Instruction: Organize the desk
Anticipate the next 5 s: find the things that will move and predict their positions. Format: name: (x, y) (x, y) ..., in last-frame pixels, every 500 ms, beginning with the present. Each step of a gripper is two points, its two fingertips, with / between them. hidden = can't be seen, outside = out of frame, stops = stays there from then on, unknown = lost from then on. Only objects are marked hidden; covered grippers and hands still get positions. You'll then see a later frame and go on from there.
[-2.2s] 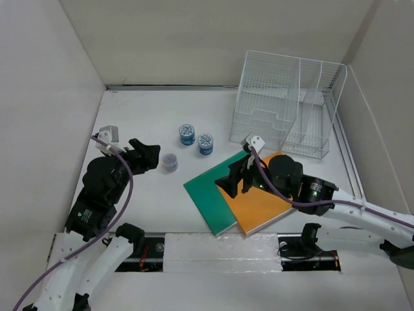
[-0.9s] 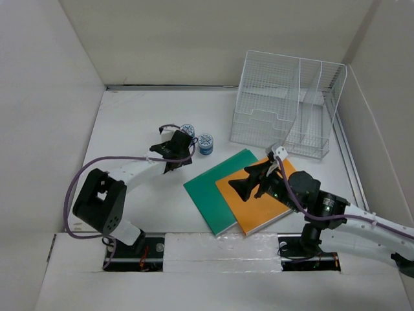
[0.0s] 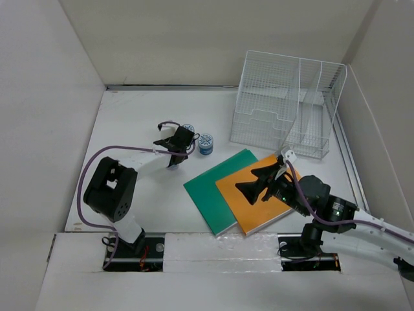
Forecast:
small translucent jar: (171, 161) hidden hidden hidden hidden (265, 91) (265, 91) (265, 91) (265, 91) hidden hidden
robot's left gripper: (165, 159)/(177, 155) (194, 119)/(209, 116) (241, 78)/(257, 79) (255, 78)/(269, 80) (254, 77)/(276, 81) (238, 69)/(258, 71) (177, 130)/(198, 124) (177, 136)/(196, 131) (180, 132)/(193, 129) (230, 54)/(250, 54) (255, 89)/(270, 93)
robot's right gripper: (236, 183)/(250, 170) (241, 179)/(257, 170) (245, 186)/(260, 179) (239, 194)/(254, 187) (237, 195)/(252, 187) (247, 190)/(248, 189) (241, 190)/(255, 183) (240, 191)/(253, 184) (239, 191)/(253, 184) (233, 194)/(247, 188) (237, 195)/(249, 188)

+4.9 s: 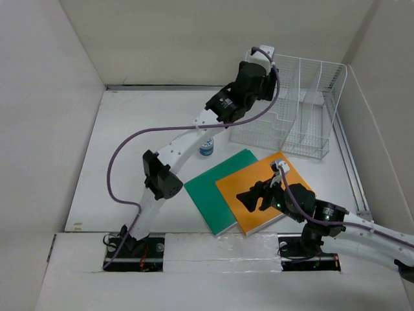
blue jar with patterned lid: (206, 144) (206, 144) (206, 144) (206, 144) (206, 144) hidden hidden hidden hidden hidden (278, 96)
robot's left gripper: (253, 79)/(270, 83) (252, 89)/(267, 94) (245, 86)/(263, 92) (246, 83)/(270, 90) (158, 86)/(175, 87) (145, 160)/(161, 159) (140, 167)/(155, 167) (142, 168)/(157, 168) stops
robot's right gripper: (236, 195)/(249, 188) (237, 196)/(250, 190) (237, 196)/(250, 190) (240, 191)/(242, 191) (205, 177)/(225, 169) (198, 153)/(218, 148) (200, 144)/(214, 142) (216, 95)/(234, 93) (276, 83)/(294, 86) (273, 93)/(290, 96) (268, 92)/(291, 95)

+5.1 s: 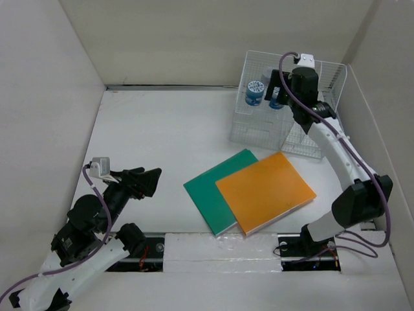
orange folder: (265, 192) (265, 192) (265, 192) (265, 192) (266, 189) (266, 183) (255, 184) (230, 190) (200, 198) (209, 194) (210, 194)
green folder: (232, 190) (232, 190) (232, 190) (232, 190) (232, 190) (230, 190) (221, 192) (215, 196) stops
robot's left gripper: (144, 167)/(160, 168) (201, 193)/(216, 197) (220, 197)/(238, 202) (216, 180)/(234, 183) (215, 178)/(232, 181) (208, 175)/(225, 176) (205, 184)/(221, 185) (192, 181)/(209, 182) (184, 182)/(199, 181) (185, 185)/(191, 184) (187, 184)/(191, 183)
robot's right gripper: (270, 89)/(293, 92) (286, 157)/(293, 159) (266, 194)/(285, 202) (257, 217)/(275, 230) (246, 207)/(262, 223) (239, 209)/(249, 215) (237, 212)/(242, 214) (210, 227)/(213, 227) (230, 223)/(231, 223) (233, 220)/(246, 222) (234, 191)/(249, 192)

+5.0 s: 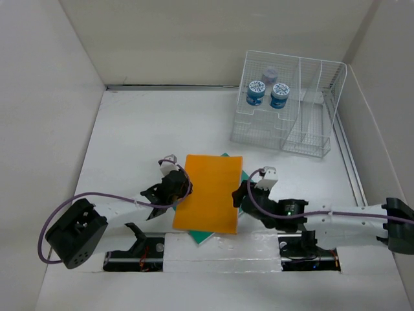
orange folder: (210, 194) (210, 194) (206, 192) (205, 195) (217, 182) (233, 166) (234, 159) (230, 156) (222, 156) (217, 163) (218, 174)
robot's left gripper: (187, 184)/(191, 183) (189, 185)/(191, 184) (191, 185)/(193, 185) (189, 183)/(191, 182) (180, 172)/(197, 168) (182, 165)/(200, 161) (192, 154)/(206, 156) (192, 153)/(206, 156) (198, 153)/(200, 154) (201, 164)/(201, 165) (201, 176)/(201, 177)
robot's right gripper: (234, 193)/(248, 194) (229, 191)/(241, 190) (222, 183)/(230, 185) (222, 185)/(224, 185) (236, 170)/(239, 170) (255, 156)/(258, 155) (255, 151)/(258, 150) (260, 145)/(262, 144) (250, 144)/(251, 144) (231, 164)/(238, 155) (232, 172)/(233, 166)

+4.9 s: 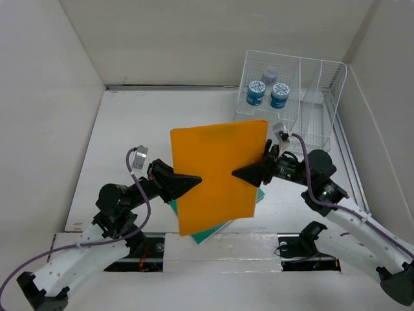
orange folder: (218, 175) (220, 169) (274, 99) (346, 69) (351, 68) (331, 67) (321, 73) (318, 81) (317, 80) (314, 85) (314, 92)
robot's left gripper: (202, 176)/(202, 177) (193, 160)/(199, 169) (148, 149)/(166, 151) (148, 157)/(168, 158) (147, 157)/(167, 159) (148, 157)/(168, 159) (150, 156)/(171, 159) (153, 156)/(174, 158) stops
robot's right gripper: (232, 173)/(233, 164) (235, 169)/(235, 166) (277, 111)/(281, 109) (340, 79)/(347, 81) (345, 78)/(350, 80) (327, 78)/(332, 79) (315, 85)/(319, 86) (313, 92)/(317, 93) (311, 90)/(315, 91) (308, 95)/(312, 96) (302, 102)/(319, 108)

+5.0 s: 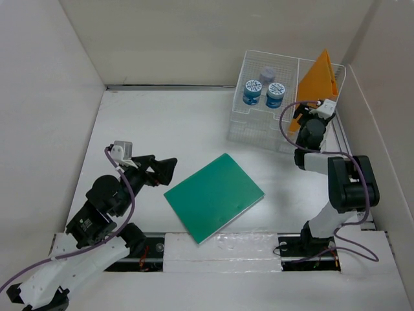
green folder: (214, 198) (214, 198) (214, 198) (214, 198) (214, 198) (213, 200) (196, 200) (209, 199) (223, 195) (224, 201) (223, 208)
robot's left gripper: (155, 155)/(176, 158) (180, 161)/(188, 162) (192, 171)/(205, 170) (183, 162)/(200, 157) (185, 173)/(199, 170) (189, 178)/(201, 176) (192, 185)/(203, 183) (191, 177)/(207, 175) (189, 179)/(207, 176) (195, 172)/(210, 172) (213, 159)/(231, 163)
robot's right gripper: (302, 102)/(320, 109) (307, 83)/(328, 94) (254, 170)/(264, 173) (238, 195)/(255, 199) (240, 198)/(255, 202) (237, 202)/(251, 207) (230, 196)/(230, 196) (246, 182)/(246, 182) (254, 175)/(254, 175) (253, 178)/(253, 178) (243, 181)/(243, 181)

